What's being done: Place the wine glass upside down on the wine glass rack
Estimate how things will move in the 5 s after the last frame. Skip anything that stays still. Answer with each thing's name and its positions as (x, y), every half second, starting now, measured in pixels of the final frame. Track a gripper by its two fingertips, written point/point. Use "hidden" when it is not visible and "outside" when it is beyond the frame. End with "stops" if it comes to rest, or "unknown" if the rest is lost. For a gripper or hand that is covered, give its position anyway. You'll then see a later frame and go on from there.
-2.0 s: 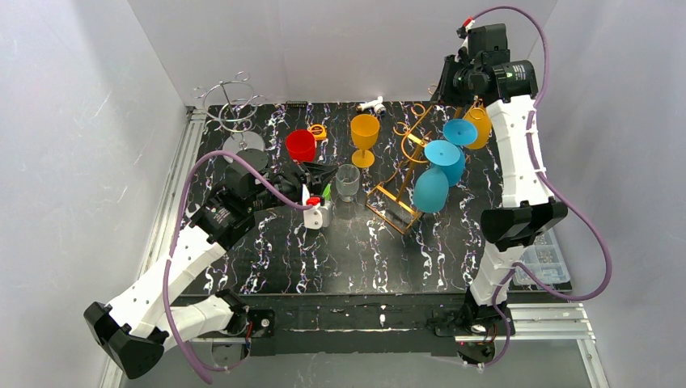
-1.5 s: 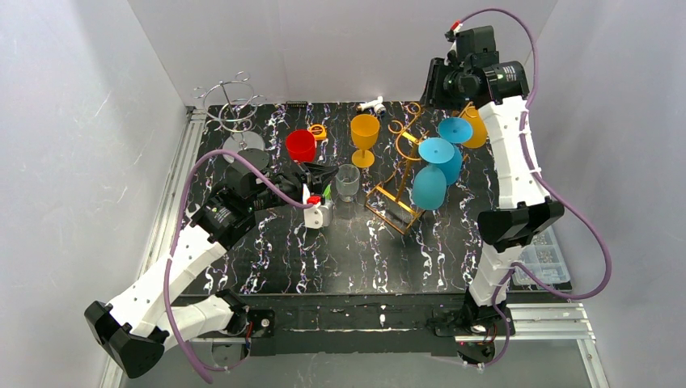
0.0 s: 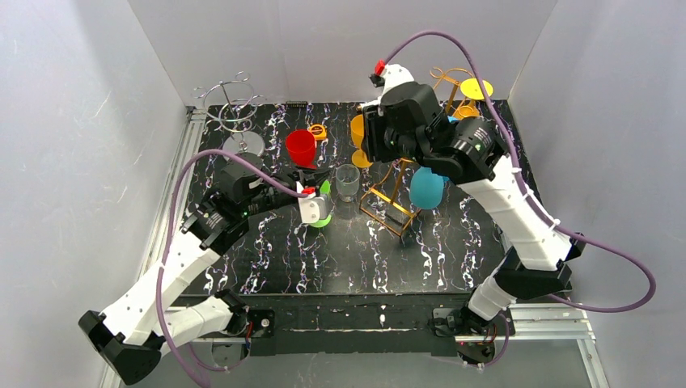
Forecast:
orange wine glass with yellow foot: (469, 113) (469, 113) (472, 114) (481, 119) (486, 124) (489, 126) (498, 130) (485, 149) (513, 188) (519, 199) (518, 199)
blue wine glass: (447, 150) (446, 150) (448, 151) (453, 155) (458, 159) (460, 165) (474, 220) (521, 301) (524, 307) (525, 307) (523, 299)
teal-blue wine glass: (430, 175) (430, 175) (431, 176) (435, 180) (438, 183) (439, 184) (444, 188) (433, 180) (434, 177) (429, 174) (427, 172)
robot's left gripper: (331, 171)/(331, 172) (314, 177)/(315, 178) (310, 172)/(315, 190) (309, 171)/(315, 193) (305, 172)/(313, 196) stops
robot's right gripper: (363, 146)/(377, 143) (377, 155)/(396, 150) (389, 155)/(402, 151) (403, 161)/(408, 159) (409, 163)/(412, 162) (412, 164)/(415, 162) (421, 165)/(424, 164) (404, 162)/(405, 160) (393, 166)/(406, 158) (379, 148)/(416, 137) (395, 123)/(432, 119)

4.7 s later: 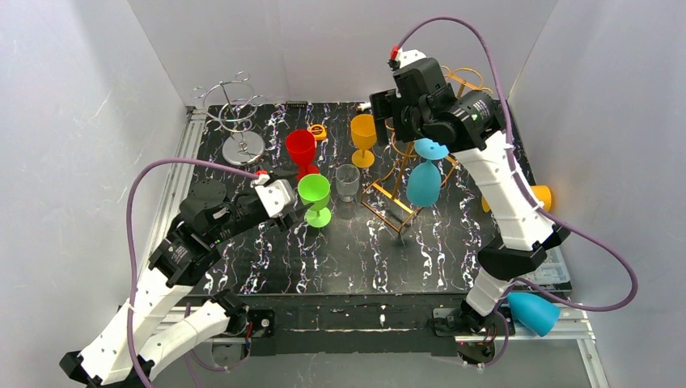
orange wine glass with yellow foot: (518, 199) (518, 199) (518, 199) (518, 199) (517, 198) (515, 193) (514, 173) (517, 167) (494, 173) (467, 179) (460, 179)
robot's left gripper: (301, 174)/(314, 200) (316, 172)/(327, 198) (351, 148)/(358, 175) (380, 141)/(384, 170) (346, 145)/(357, 180) (322, 157)/(336, 193) (317, 164)/(331, 201) (365, 182)/(362, 224) (424, 225)/(416, 243) (449, 187)/(445, 201) (451, 172)/(449, 180)
robot's right gripper: (382, 133)/(420, 125) (467, 126)/(508, 136) (483, 178)/(512, 188) (479, 203)/(501, 219) (480, 198)/(494, 208) (487, 197)/(487, 197) (488, 181)/(488, 181) (493, 169)/(493, 169) (467, 180)/(467, 180) (460, 182)/(460, 182) (458, 184)/(458, 184)

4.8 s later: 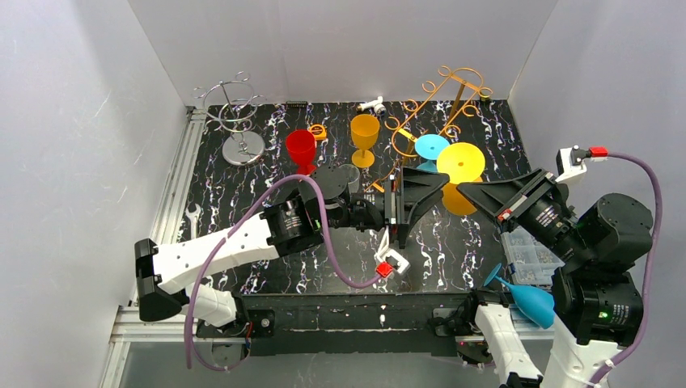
orange wine glass with yellow foot: (462, 179) (456, 179) (450, 180) (424, 185) (429, 188) (439, 189) (442, 182) (451, 165) (473, 140) (499, 121) (514, 117)
robot's left gripper: (449, 184)/(445, 195) (452, 174)/(450, 178) (448, 173)/(448, 173) (410, 170)/(410, 170) (430, 176)/(430, 176) (437, 156)/(437, 156) (439, 149)/(439, 149) (435, 108)/(440, 155) (338, 87)/(365, 133) (309, 127)/(336, 168) (308, 128)/(335, 169)
robot's right gripper: (460, 182)/(460, 182) (458, 184)/(458, 184) (451, 178)/(463, 187) (446, 213)/(470, 210) (429, 210)/(446, 194) (428, 210)/(444, 187) (427, 206)/(440, 183) (437, 178)/(457, 165) (462, 152)/(491, 150) (471, 135)/(502, 137) (494, 127)/(526, 133)

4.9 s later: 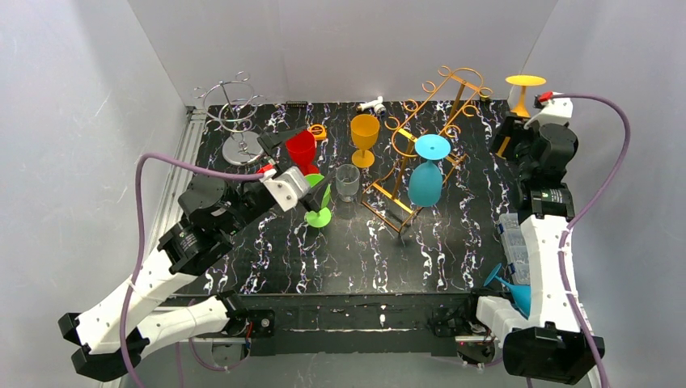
orange wine glass with yellow foot: (517, 118) (506, 114) (496, 112) (489, 113) (484, 116) (479, 117) (475, 116) stops
robot's left gripper: (308, 128)/(335, 168) (311, 126)/(338, 166) (314, 126)/(340, 166) (315, 126)/(340, 166) (315, 126)/(340, 166) (315, 127)/(340, 167) (315, 126)/(340, 167) (312, 129)/(337, 169) (310, 140)/(334, 180) (313, 158)/(334, 197) (317, 147)/(338, 186)
robot's right gripper: (497, 129)/(529, 135) (493, 125)/(522, 130) (479, 123)/(507, 125) (475, 123)/(502, 124) (471, 129)/(497, 129) (465, 128)/(491, 128) (460, 135)/(490, 135) (481, 153)/(513, 165) (472, 225)/(499, 244) (470, 247)/(500, 269) (481, 237)/(508, 262)

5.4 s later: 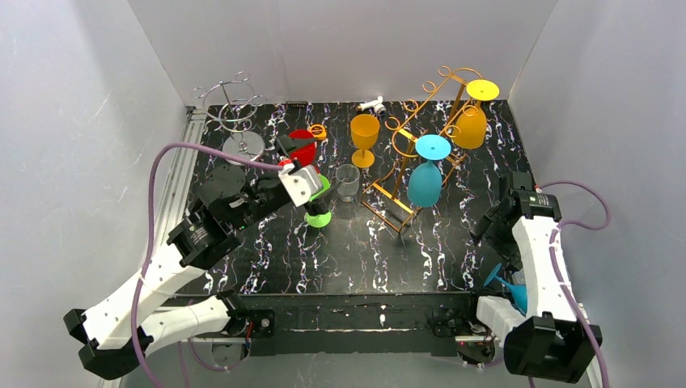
blue wine glass: (521, 297) (520, 296) (519, 295) (515, 291) (505, 240) (492, 189) (482, 167) (477, 165) (472, 169) (458, 174) (436, 185)
robot's left gripper: (320, 140)/(341, 180) (323, 137)/(342, 179) (327, 135)/(344, 176) (327, 127)/(344, 169) (323, 125)/(342, 167) (338, 142)/(346, 187) (431, 130)/(426, 177) (469, 147)/(463, 174) (465, 147)/(465, 148) (465, 147)/(465, 147) (439, 148)/(439, 148)
robot's right gripper: (479, 244)/(507, 268) (483, 248)/(509, 272) (483, 248)/(506, 272) (483, 259)/(492, 268) (488, 239)/(488, 239) (490, 192)/(490, 192) (485, 127)/(485, 127) (481, 125)/(481, 125) (476, 127)/(476, 127) (464, 124)/(473, 140) (457, 133)/(476, 139)

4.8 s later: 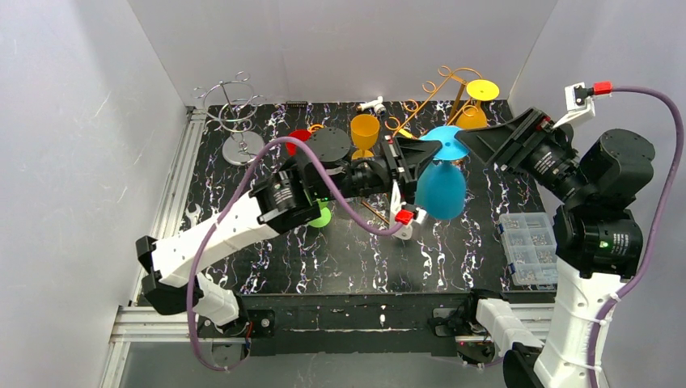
blue wine glass: (442, 176) (428, 196) (420, 197) (420, 164) (436, 167) (451, 169) (477, 160) (496, 159) (490, 153) (480, 145) (475, 142)
robot's left gripper: (441, 148)/(441, 148) (430, 165)/(430, 165) (415, 171)/(415, 171) (404, 126)/(404, 126) (433, 130)/(433, 130) (455, 128)/(455, 128) (417, 108)/(422, 155) (356, 142)/(367, 185) (353, 153)/(363, 196) stops
robot's right gripper: (458, 131)/(477, 139) (443, 156)/(464, 149) (441, 161)/(461, 147) (440, 182)/(454, 158) (433, 181)/(444, 158) (428, 185)/(438, 165) (456, 155)/(483, 152) (483, 162)/(514, 169) (469, 147)/(500, 149) (462, 144)/(492, 143) (460, 142)/(489, 140)

